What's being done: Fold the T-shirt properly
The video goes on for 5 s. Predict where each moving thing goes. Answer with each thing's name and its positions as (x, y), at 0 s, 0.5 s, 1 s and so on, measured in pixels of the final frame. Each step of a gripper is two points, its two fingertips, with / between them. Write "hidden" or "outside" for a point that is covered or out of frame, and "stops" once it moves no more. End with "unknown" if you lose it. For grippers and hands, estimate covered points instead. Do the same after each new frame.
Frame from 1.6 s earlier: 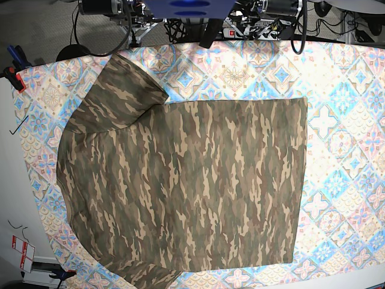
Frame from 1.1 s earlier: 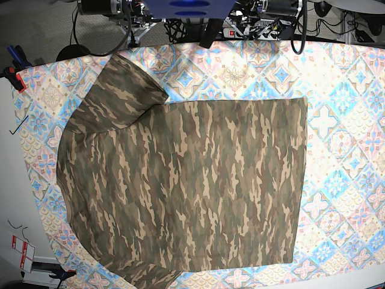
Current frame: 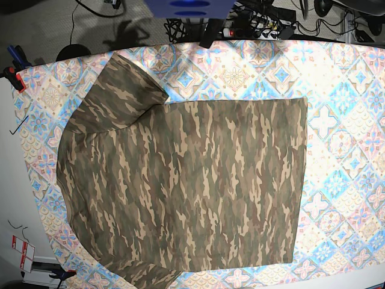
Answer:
robot's left gripper: (262, 8)/(262, 8) (278, 17)/(278, 17) (300, 51)/(297, 51) (318, 78)/(315, 78) (308, 91)/(306, 91) (311, 104)/(300, 101) (313, 103)/(297, 99) (313, 101)/(298, 97) (318, 101)/(303, 97) (316, 100)/(304, 98) (308, 110)/(296, 106)
robot's right gripper: (119, 3)/(118, 3) outside (97, 18)/(94, 18) (84, 54)/(81, 55) (82, 95)/(80, 95) (93, 83)/(83, 81) (112, 80)/(105, 77) (122, 71)/(116, 69) (129, 70)/(123, 69) stops

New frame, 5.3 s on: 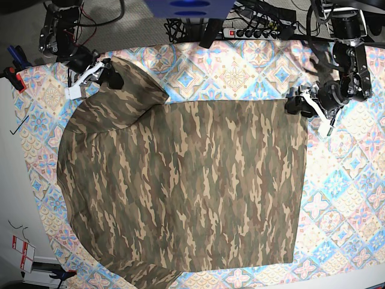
camouflage T-shirt: (178, 179) (178, 179) (178, 179) (178, 179) (178, 179) (178, 179) (178, 179) (179, 174) (179, 166) (180, 160) (181, 155)
robot's left gripper: (300, 108)/(288, 105) (317, 112)/(306, 114) (298, 114)/(286, 115) (286, 110)/(275, 111) (289, 100)/(278, 100) (266, 106)/(261, 105) (261, 104)/(260, 104) (269, 92)/(268, 92) (276, 83)/(275, 83) (281, 76)/(280, 76) (279, 73)/(278, 73)
robot's right gripper: (129, 68)/(122, 68) (129, 69)/(122, 68) (129, 69)/(122, 68) (129, 69)/(122, 68) (131, 71)/(123, 70) (128, 70)/(127, 70) (127, 70)/(127, 70) (122, 63)/(121, 63) (103, 52)/(103, 52) (92, 54)/(91, 54) (92, 60)/(92, 60)

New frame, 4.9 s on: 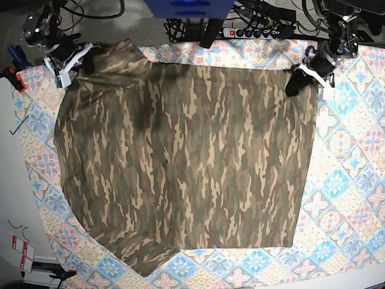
camouflage T-shirt: (181, 155) (182, 155) (182, 155) (184, 160) (188, 163) (190, 162) (190, 162) (190, 163) (189, 165) (188, 166) (192, 164)
robot's left gripper: (279, 74)/(278, 74) (280, 63)/(279, 63) (283, 65)/(282, 65) (288, 70)/(287, 70) (292, 86)/(291, 86) (312, 75)/(311, 75) (323, 92)/(322, 91) (326, 88)/(325, 87) (324, 95)/(323, 95) (329, 100)/(327, 100) (332, 115)/(330, 115)
robot's right gripper: (92, 63)/(92, 63) (90, 76)/(90, 76) (88, 87)/(87, 87) (82, 101)/(82, 101) (82, 103)/(81, 103) (77, 104)/(76, 104) (76, 104)/(76, 104) (76, 104)/(75, 105) (75, 107)/(74, 107) (77, 113)/(77, 113) (81, 129)/(80, 129)

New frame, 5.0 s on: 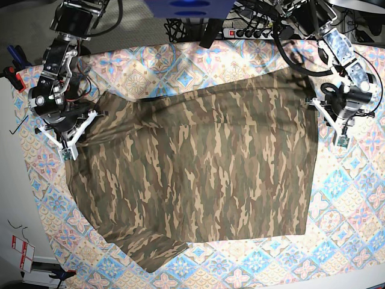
robot's left gripper: (332, 115)/(330, 115) (329, 78)/(317, 75) (322, 58)/(307, 56) (313, 58)/(297, 57) (307, 64)/(290, 61) (309, 70)/(294, 67) (311, 64)/(297, 62) (313, 69)/(300, 68) (292, 72)/(278, 70) (281, 66)/(277, 66) (315, 74)/(312, 73)
robot's right gripper: (81, 129)/(80, 129) (82, 124)/(82, 125) (86, 121)/(86, 121) (88, 121)/(87, 121) (92, 122)/(91, 122) (95, 116)/(95, 116) (92, 115)/(91, 115) stops

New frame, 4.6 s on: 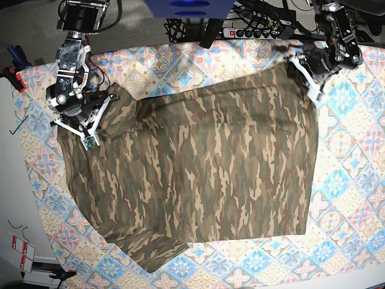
robot's left gripper: (283, 64)/(279, 64) (313, 69)/(310, 69) (316, 74)/(313, 73) (331, 93)/(327, 92) (334, 68)/(318, 66) (310, 54)/(295, 53) (296, 61)/(281, 59) (293, 60)/(290, 59) (305, 58)/(301, 58) (325, 76)/(322, 76) (328, 94)/(325, 94)
robot's right gripper: (92, 115)/(91, 115) (91, 115)/(90, 115) (91, 116)/(90, 116) (91, 116)/(91, 116) (91, 116)/(91, 116) (92, 115)/(91, 115) (92, 112)/(91, 112) (92, 112)/(92, 112) (92, 112)/(92, 112) (81, 115)/(80, 115) (81, 117)/(81, 117)

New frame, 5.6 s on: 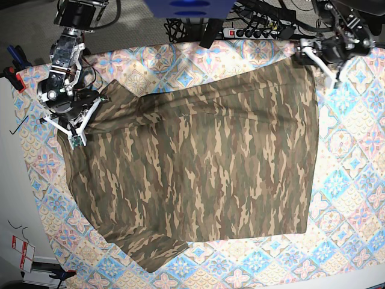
camouflage T-shirt: (192, 160) (192, 161) (190, 161) (190, 161) (191, 160) (189, 164) (188, 166) (188, 172) stops
robot's left gripper: (315, 54)/(296, 53) (299, 61)/(284, 60) (276, 67)/(273, 67) (288, 63)/(286, 63) (307, 70)/(305, 69) (318, 84)/(316, 84) (322, 97)/(319, 97) (327, 116)/(324, 116) (319, 128)/(317, 128) (329, 107)/(321, 106) (326, 99)/(310, 97)
robot's right gripper: (82, 116)/(82, 116) (81, 116)/(81, 116) (81, 116)/(81, 116) (82, 116)/(81, 116) (82, 116)/(81, 116) (82, 117)/(81, 117) (82, 117)/(82, 117) (81, 124)/(81, 124) (84, 127)/(83, 127) (84, 132)/(84, 133) (85, 131)/(84, 131)

